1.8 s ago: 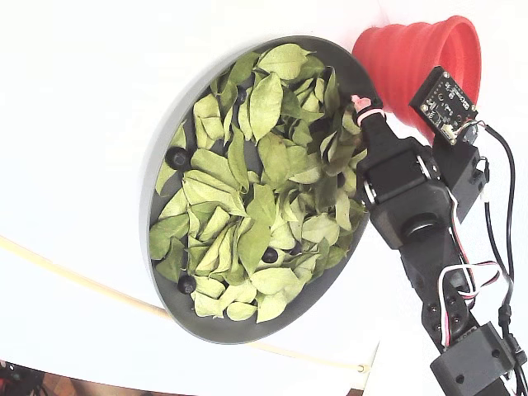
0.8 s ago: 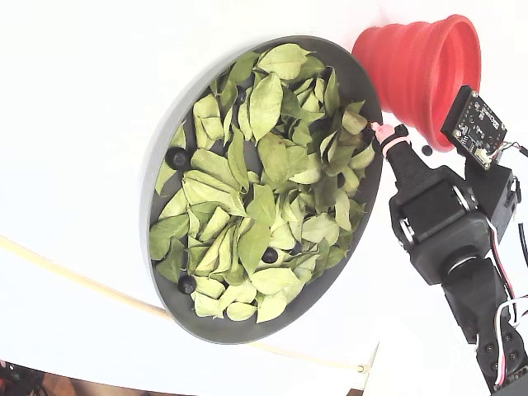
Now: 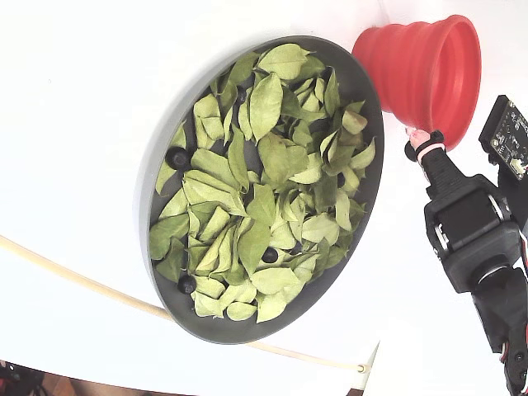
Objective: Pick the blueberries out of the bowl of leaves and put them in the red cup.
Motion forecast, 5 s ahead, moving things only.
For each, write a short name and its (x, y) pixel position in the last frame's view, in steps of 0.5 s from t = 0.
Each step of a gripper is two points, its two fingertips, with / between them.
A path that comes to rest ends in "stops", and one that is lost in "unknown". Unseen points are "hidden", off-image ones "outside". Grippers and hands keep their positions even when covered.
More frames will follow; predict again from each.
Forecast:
dark blueberry: (413, 151) (469, 153) (469, 147) hidden hidden hidden hidden hidden hidden hidden hidden
gripper: (425, 149)/(423, 144) (478, 153)/(477, 148) (480, 147)/(478, 142) (480, 134)/(478, 129) (479, 121)/(477, 110) (466, 131)/(461, 115) (474, 160)/(471, 145) (448, 193)/(443, 180) (425, 216)/(420, 204) (425, 214)/(421, 201) (385, 218)/(380, 205)

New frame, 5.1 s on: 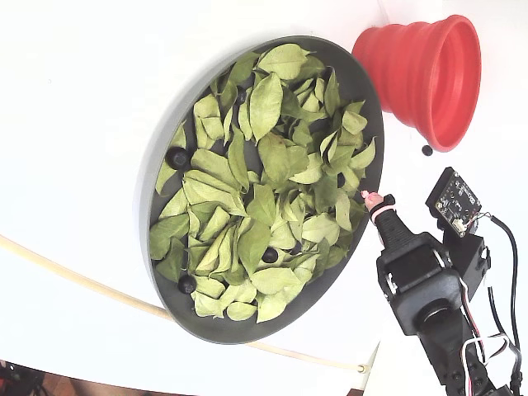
gripper: (381, 218)/(375, 205) (372, 209)/(367, 197) (362, 200)/(358, 189) (355, 196)/(351, 185) (353, 191)/(348, 180) (346, 189)/(342, 177) (340, 188)/(337, 176) (335, 189)/(332, 178) (324, 190)/(323, 186) (332, 185)/(330, 181) (346, 180)/(345, 177)

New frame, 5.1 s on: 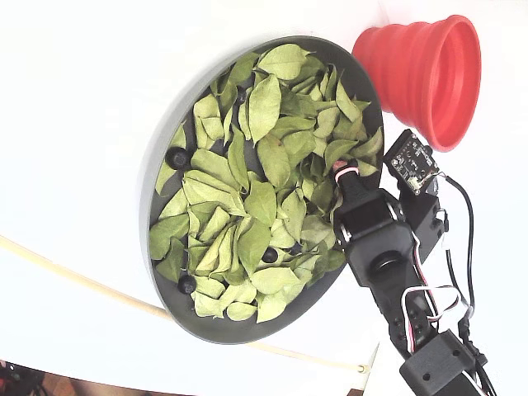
gripper: (345, 181)/(344, 178) (361, 186)/(360, 183) (372, 193)/(370, 190) (401, 195)/(400, 191) (421, 181)/(420, 178) (447, 164)/(446, 160) (480, 140)/(479, 136) (467, 118)/(465, 114) (458, 112)/(453, 97) (462, 116)/(457, 102) (434, 115)/(428, 100)

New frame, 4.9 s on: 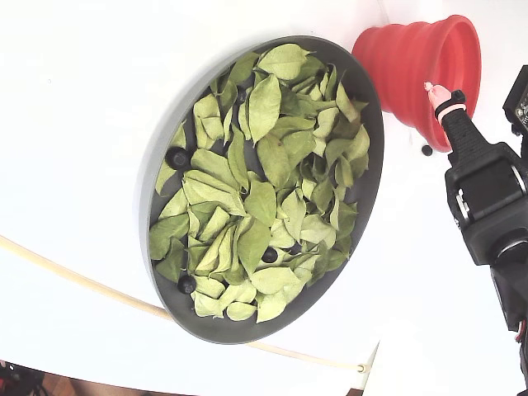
gripper: (447, 114)/(441, 99) (405, 120)/(396, 106) (391, 120)/(382, 107) (373, 121)/(362, 109) (351, 126)/(340, 115) (312, 135)/(299, 124) (280, 140)/(267, 131) (273, 125)/(260, 115) (269, 117)/(257, 107) (264, 112)/(253, 102) (259, 108)/(248, 98)

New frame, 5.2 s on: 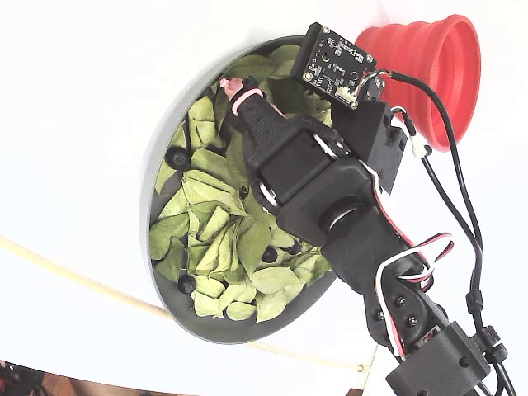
green leaf: (251, 68) (254, 67) (250, 70) (247, 71) (246, 71) (247, 70) (249, 70) (248, 73) (243, 74) stops
gripper: (260, 105)/(249, 95) (260, 103)/(249, 94) (252, 103)/(239, 94) (245, 104)/(234, 98) (238, 112)/(228, 106) (236, 116)/(231, 113) (244, 112)/(241, 110) (259, 111)/(256, 109) (274, 110)/(272, 109) (270, 117)/(259, 110) (272, 114)/(261, 107)

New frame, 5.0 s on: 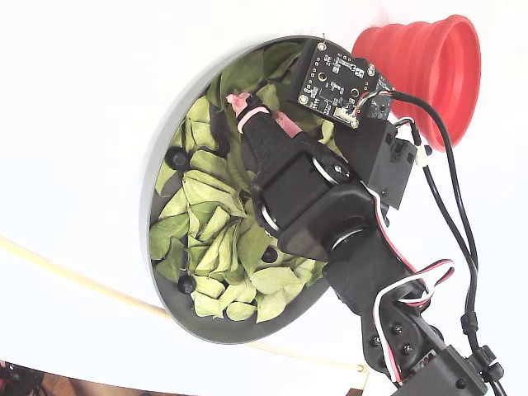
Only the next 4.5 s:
green leaf: (243, 74) (245, 74) (248, 76) (250, 78) (252, 80) (251, 79) (251, 76) (254, 77) (262, 80) (268, 84)
gripper: (272, 114)/(261, 107) (261, 112)/(249, 105) (261, 116)/(250, 110) (256, 119)/(252, 116) (254, 121)/(253, 120) (267, 114)/(266, 113) (280, 116)/(277, 114) (274, 116)/(262, 109) (272, 115)/(261, 108) (271, 118)/(270, 117)

